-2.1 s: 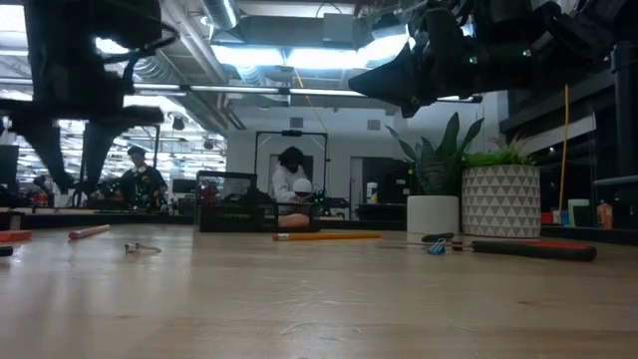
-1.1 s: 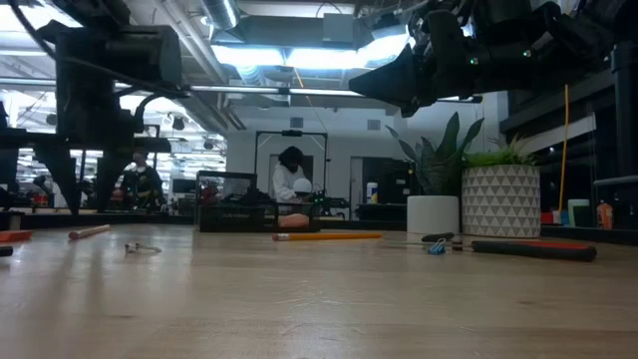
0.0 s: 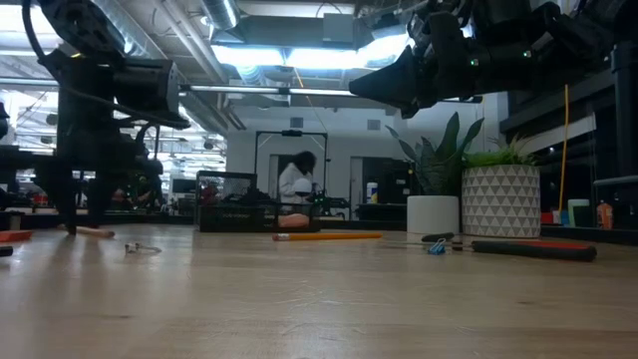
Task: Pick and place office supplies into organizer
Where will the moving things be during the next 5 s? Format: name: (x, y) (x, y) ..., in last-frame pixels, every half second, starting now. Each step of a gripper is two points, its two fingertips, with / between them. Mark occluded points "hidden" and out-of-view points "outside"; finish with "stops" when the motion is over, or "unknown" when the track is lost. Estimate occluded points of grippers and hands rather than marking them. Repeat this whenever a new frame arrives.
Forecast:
orange pencil: (87, 231) (83, 231) (112, 230) (136, 231) (141, 231) (139, 232) (138, 232) (136, 232) stops
robot's left gripper: (88, 235)/(70, 236) (78, 236)/(76, 236) (120, 229)/(119, 229) (160, 192)/(160, 192) (143, 196)/(137, 196) (133, 214)/(118, 216) (134, 224)/(119, 227) (127, 238)/(115, 239) (131, 234)/(121, 236) (129, 235)/(122, 236) (121, 240)/(119, 240)

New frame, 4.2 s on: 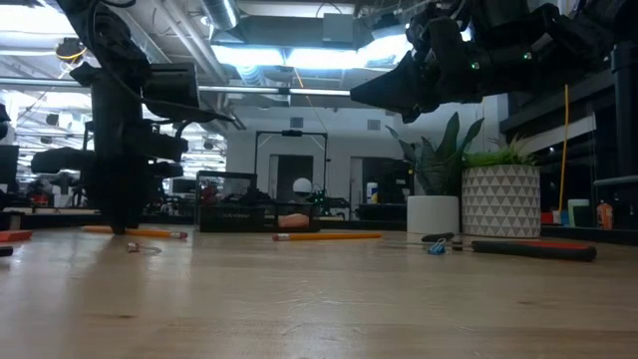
orange pencil: (135, 232) (133, 232) (132, 230) (151, 197) (189, 137) (229, 85) (242, 84) (248, 97) (254, 109) (242, 126) (229, 144)
robot's left gripper: (130, 235)/(121, 236) (122, 240)/(118, 240) (125, 236)/(122, 237) (142, 212)/(139, 212) (203, 123)/(202, 123) (237, 76)/(237, 75) (250, 83)/(251, 83) (252, 110)/(252, 109) (254, 110)/(254, 109) (237, 127)/(238, 126) (229, 146)/(229, 146)
robot's right gripper: (351, 94)/(351, 95) (351, 95)/(351, 95) (351, 95)/(351, 95) (351, 96)/(351, 96) (351, 97)/(351, 98) (353, 93)/(352, 93) (353, 91)/(353, 91) (357, 88)/(356, 88) (364, 80)/(363, 80) (369, 73)/(368, 73) (367, 76)/(366, 76)

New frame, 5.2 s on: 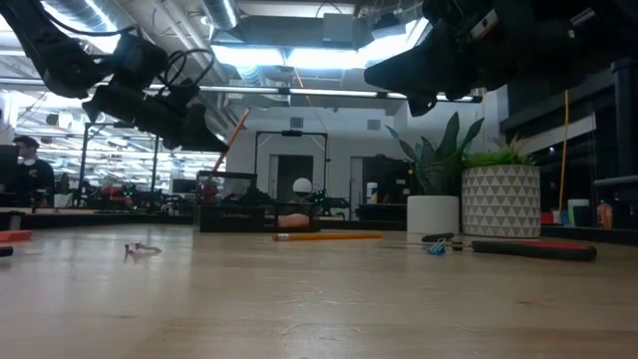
orange pencil: (227, 148) (234, 167) (233, 169) (233, 177) (233, 186) (232, 192) stops
robot's left gripper: (227, 150)/(227, 150) (234, 169)/(235, 169) (233, 171)/(235, 170) (234, 157)/(237, 157) (239, 98)/(240, 96) (244, 75)/(242, 72) (244, 72)/(242, 69) (244, 82)/(241, 79) (224, 81)/(224, 81) stops
robot's right gripper: (367, 75)/(366, 76) (367, 76)/(366, 76) (368, 82)/(368, 82) (369, 85)/(368, 86) (366, 86)/(366, 87) (351, 122)/(351, 122) (388, 120)/(388, 121) (449, 135)/(449, 135) (502, 162)/(502, 162) (539, 170)/(539, 170) (560, 211)/(560, 211)

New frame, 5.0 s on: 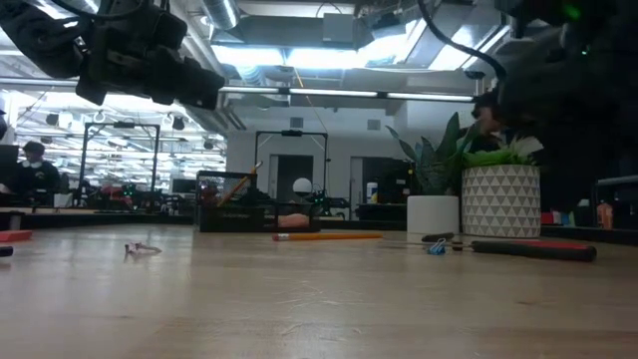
red and black scissors: (506, 248) (506, 248) (506, 248) (506, 248) (506, 248) (507, 248) (509, 248) (510, 243) (526, 224) (461, 156) (408, 100)
robot's left gripper: (222, 82)/(222, 82) (222, 82)/(222, 82) (222, 84)/(221, 84) (222, 84)/(221, 84) (222, 84)/(221, 84) (222, 84)/(222, 84) (222, 84)/(222, 84) (225, 87)/(225, 87) (228, 89)/(227, 89) (230, 83)/(230, 83) (245, 66)/(245, 66)
robot's right gripper: (562, 213)/(562, 213) (574, 219)/(577, 220) (553, 217)/(572, 222) (561, 241)/(580, 241) (570, 257)/(590, 256) (584, 266)/(600, 265) (590, 267)/(598, 266) (591, 265)/(593, 265) (576, 228)/(577, 227) (508, 162)/(508, 161) (443, 106)/(444, 105)

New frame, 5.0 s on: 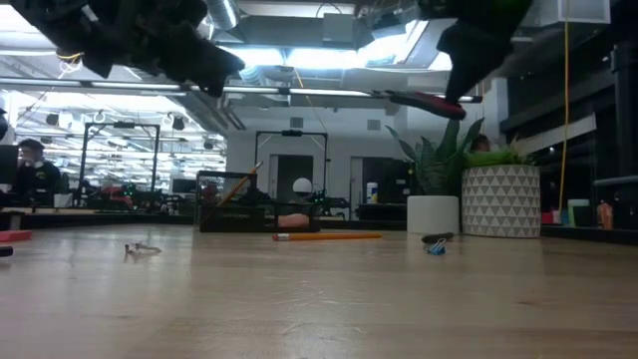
red and black scissors: (410, 101) (386, 91) (363, 79) (353, 75) (352, 76) (351, 76) (351, 79) (344, 86) (321, 66) (272, 60) (250, 83)
robot's left gripper: (243, 65)/(243, 64) (260, 49)/(258, 48) (270, 52)/(269, 43) (316, 41)/(317, 33) (342, 43)/(344, 34) (357, 49)/(359, 40) (360, 47)/(361, 43) (356, 53)/(356, 52) (328, 41)/(328, 40) (273, 32)/(274, 31) (252, 56)/(253, 56)
robot's right gripper: (446, 108)/(447, 107) (406, 81)/(406, 80) (377, 51)/(377, 50) (366, 43)/(366, 42) (364, 40)/(363, 39) (363, 40)/(363, 39) (364, 40)/(364, 38) (363, 42)/(361, 36) (380, 26)/(381, 8) (399, 58)/(399, 58) (360, 105)/(360, 105)

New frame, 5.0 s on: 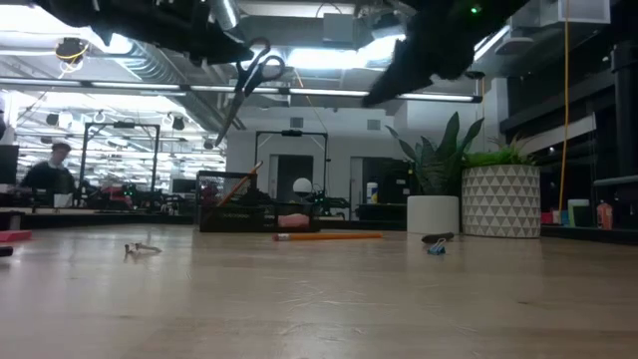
red and black scissors: (250, 83) (248, 89) (252, 106) (252, 122) (240, 141) (239, 154) (240, 164) (242, 175) stops
robot's left gripper: (252, 56)/(253, 56) (250, 61)/(250, 61) (254, 87)/(255, 86) (256, 102)/(257, 101) (239, 123)/(240, 122) (234, 132)/(235, 131) (235, 118)/(239, 115) (240, 74)/(241, 71) (233, 107)/(233, 107) (216, 128)/(216, 128) (167, 145)/(167, 144)
robot's right gripper: (360, 105)/(360, 105) (345, 94)/(345, 94) (359, 102)/(359, 102) (360, 105)/(360, 105) (361, 106)/(361, 106) (360, 104)/(360, 104) (360, 104)/(360, 104) (360, 105)/(360, 105) (362, 110)/(362, 110) stops

